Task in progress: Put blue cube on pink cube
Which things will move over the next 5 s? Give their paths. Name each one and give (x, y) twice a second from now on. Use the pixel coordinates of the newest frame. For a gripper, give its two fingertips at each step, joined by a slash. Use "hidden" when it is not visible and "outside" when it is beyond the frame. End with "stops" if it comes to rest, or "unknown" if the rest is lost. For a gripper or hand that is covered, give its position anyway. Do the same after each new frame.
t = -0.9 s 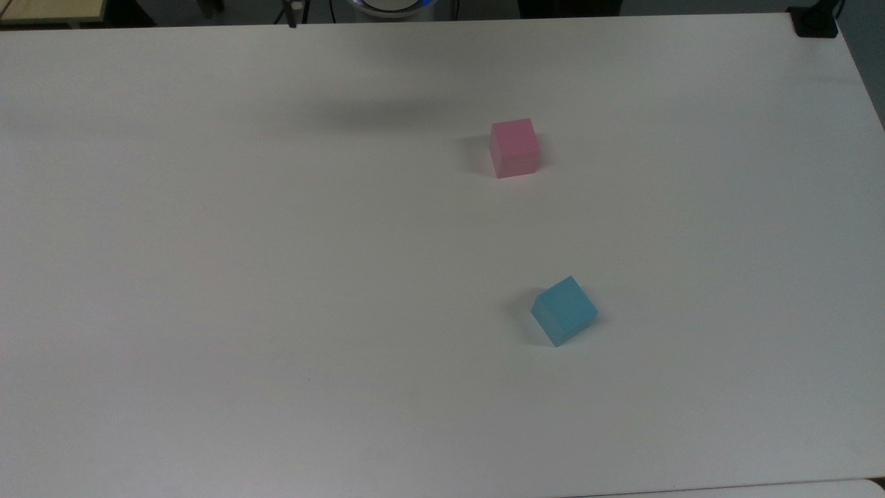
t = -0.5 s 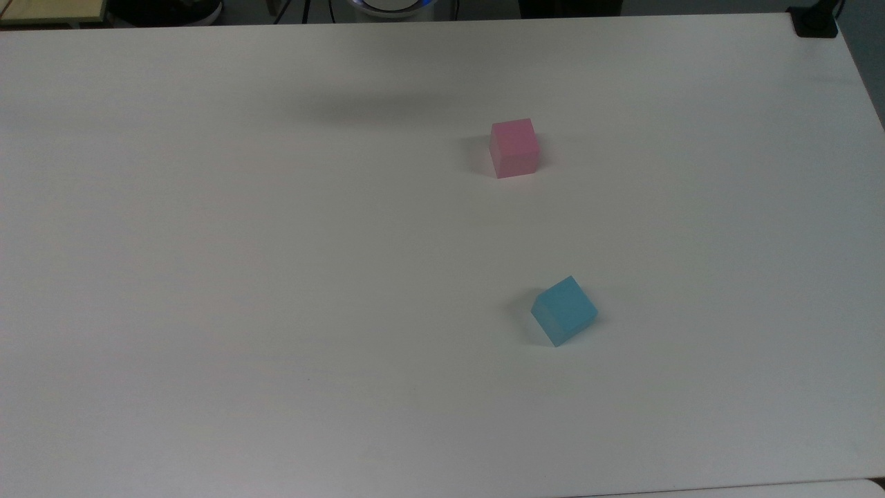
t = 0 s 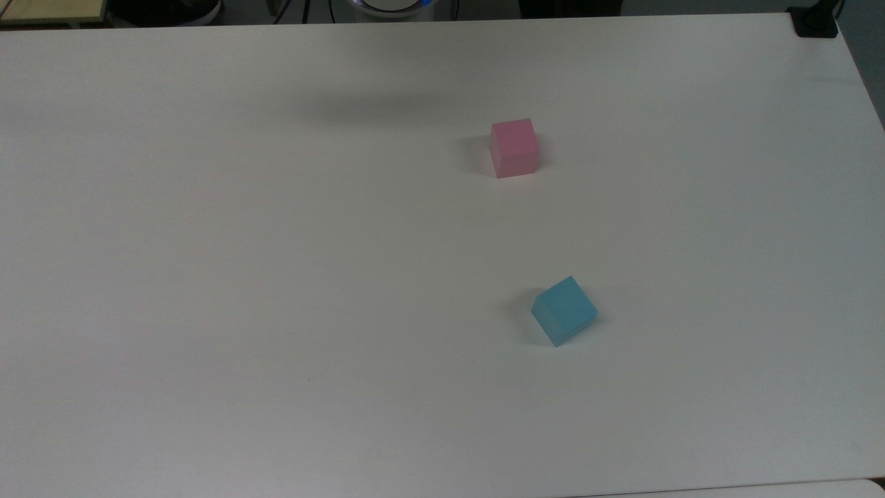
blue cube: (564, 311) (564, 311) (564, 311) (564, 311) (564, 311) (564, 311) (564, 311) (563, 313) (540, 240) (522, 157) (510, 105)
gripper: outside/(273, 10) (216, 20)/(293, 29) (370, 107)/(446, 97) (488, 244)/(552, 226) (530, 299)/(587, 281) (531, 312)/(589, 294) (545, 312)/(600, 294) (545, 318)/(580, 307) (526, 257)/(570, 251) (498, 152)/(538, 146) (491, 106)/(528, 99)

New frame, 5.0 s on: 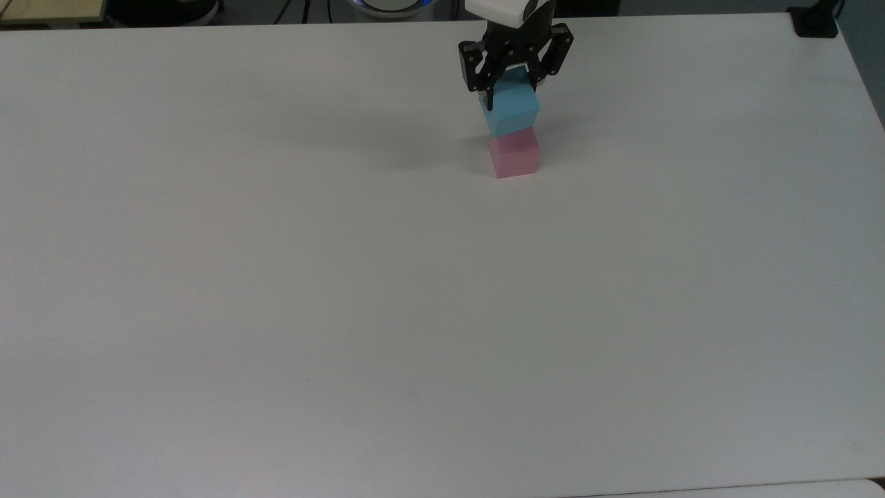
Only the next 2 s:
blue cube: (509, 101) (516, 120) (525, 130) stops
gripper: (490, 106)/(526, 99) (499, 124)/(533, 118) (509, 135)/(544, 129) (498, 133)/(555, 125) (438, 88)/(507, 92)

